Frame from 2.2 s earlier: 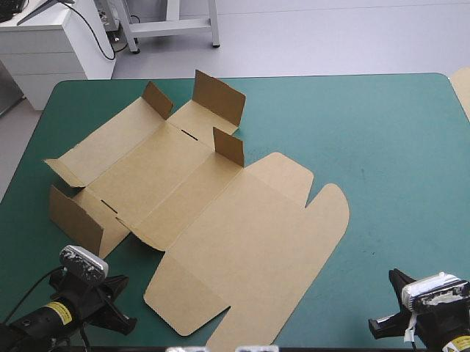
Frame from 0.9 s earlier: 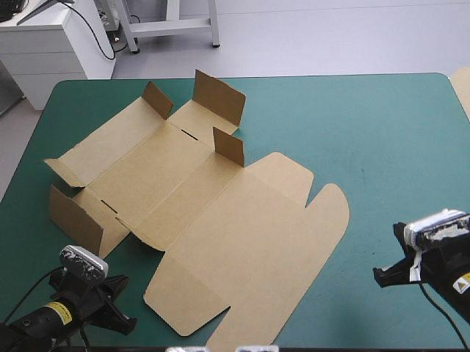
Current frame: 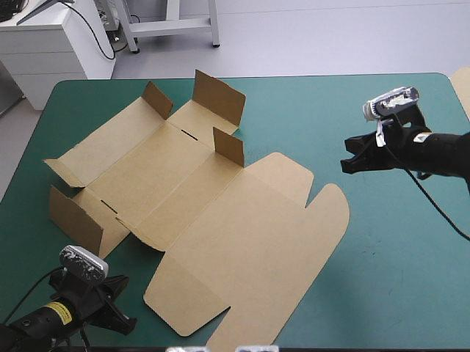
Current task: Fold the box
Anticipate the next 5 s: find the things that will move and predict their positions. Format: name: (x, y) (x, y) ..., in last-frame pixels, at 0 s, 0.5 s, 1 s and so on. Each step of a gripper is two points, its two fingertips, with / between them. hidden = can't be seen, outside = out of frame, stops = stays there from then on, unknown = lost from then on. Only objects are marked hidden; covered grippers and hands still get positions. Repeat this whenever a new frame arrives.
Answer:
brown cardboard box: (204, 209) (204, 209) (204, 209) (204, 209) (204, 209) (204, 209) (204, 209) (207, 212) (214, 220) (221, 228) (230, 225)
right gripper: (345, 145)/(346, 140) (308, 131)/(307, 126) (262, 133)/(260, 126) (238, 141)/(238, 132) (227, 152)/(232, 142) (225, 154)/(230, 146) (227, 151)/(229, 147) (229, 152)/(231, 148) (231, 157)/(233, 153) (233, 162)/(235, 158) (237, 158)/(238, 154)

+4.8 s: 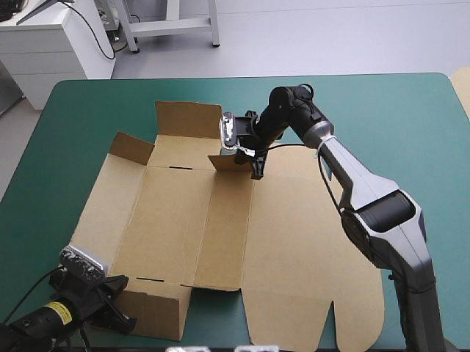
left gripper: (124, 276)/(128, 279) (124, 276)/(128, 279) (124, 276)/(128, 279) (124, 276)/(128, 279) (124, 276)/(128, 279) (124, 276)/(128, 279) (124, 276)/(128, 279) (124, 276)/(128, 279) (123, 272)/(127, 275) (117, 256)/(122, 259) (123, 220)/(127, 223)
right gripper: (235, 163)/(236, 158) (239, 154)/(240, 150) (227, 162)/(228, 158) (230, 162)/(231, 155) (232, 147)/(235, 137) (255, 114)/(255, 104) (297, 79)/(297, 71) (331, 74)/(333, 67) (358, 121)/(362, 111) (381, 215)/(390, 205) (390, 256)/(401, 245)

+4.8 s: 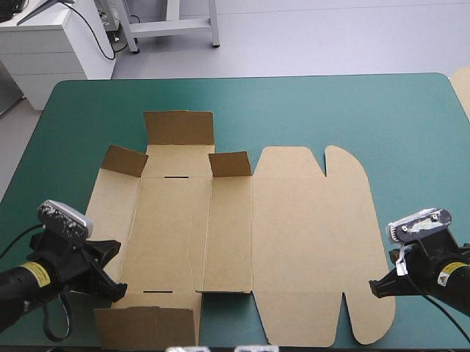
brown cardboard box: (234, 233) (234, 233) (234, 233) (234, 233) (234, 233) (234, 233) (234, 233) (234, 233) (236, 231) (239, 230) (256, 220)
left gripper: (116, 241)/(120, 244) (132, 192)/(136, 195) (138, 188)/(141, 191) (110, 179)/(111, 186) (80, 184)/(80, 193) (80, 203)/(82, 210) (91, 225)/(98, 226) (101, 242)/(111, 238) (108, 238)/(116, 234) (114, 234)/(120, 230) (143, 198)/(148, 194)

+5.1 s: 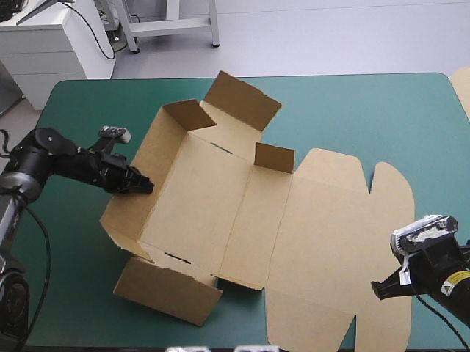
brown cardboard box: (259, 219) (277, 220) (268, 233) (262, 240) (257, 244) (257, 245) (256, 246) (256, 246) (255, 246) stops
left gripper: (149, 191)/(154, 187) (191, 134)/(195, 140) (215, 129)/(217, 136) (226, 132)/(227, 140) (228, 141)/(228, 148) stops
right gripper: (390, 250)/(400, 241) (390, 237)/(400, 229) (390, 232)/(400, 224) (390, 224)/(400, 218) (391, 215)/(399, 211) (384, 167)/(390, 162) (372, 123)/(377, 118) (351, 109)/(354, 105) (338, 121)/(340, 117) (333, 132)/(335, 127) (329, 156)/(331, 152)

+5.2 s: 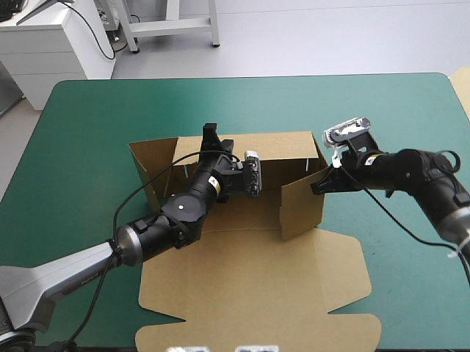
brown cardboard box: (251, 246) (251, 246) (251, 246) (251, 246) (251, 246) (254, 248) (260, 252) (266, 257) (266, 257) (269, 255) (284, 245)
left gripper: (228, 141)/(228, 148) (228, 141)/(228, 148) (229, 142)/(229, 149) (230, 143)/(230, 151) (231, 145)/(230, 153) (237, 154)/(237, 162) (253, 173)/(253, 184) (268, 192)/(270, 206) (239, 166)/(241, 181) (142, 142)/(150, 149) (91, 132)/(95, 136)
right gripper: (328, 174)/(330, 169) (315, 197)/(327, 186) (303, 199)/(323, 186) (300, 194)/(320, 183) (305, 188)/(320, 182) (309, 184)/(319, 181) (309, 181)/(317, 178) (309, 179)/(314, 176) (309, 179)/(314, 176) (313, 176)/(318, 173) (329, 165)/(334, 162)

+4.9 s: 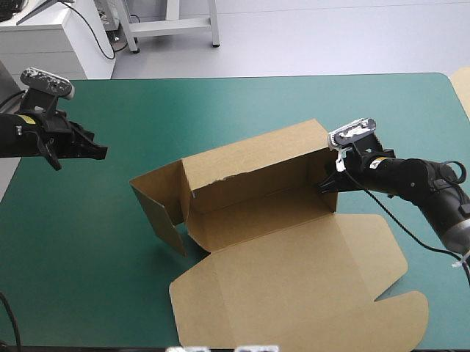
brown cardboard box: (281, 249) (290, 235) (288, 229) (285, 225) (283, 222) (283, 222) (287, 226) (300, 202) (312, 177) (314, 185) (316, 193)
left gripper: (90, 132)/(94, 136) (92, 132)/(96, 136) (93, 132)/(96, 137) (93, 133)/(97, 137) (93, 133)/(97, 137) (94, 133)/(98, 138) (94, 134)/(98, 138) (94, 134)/(98, 139) (98, 135)/(101, 139) (120, 139)/(123, 143) (143, 142)/(145, 147)
right gripper: (325, 167)/(330, 164) (332, 154)/(337, 152) (321, 144)/(329, 142) (312, 142)/(325, 138) (302, 138)/(322, 134) (304, 142)/(323, 137) (312, 142)/(320, 140) (341, 113)/(347, 111) (369, 83)/(376, 81) (372, 86)/(379, 84) (375, 89)/(382, 87)

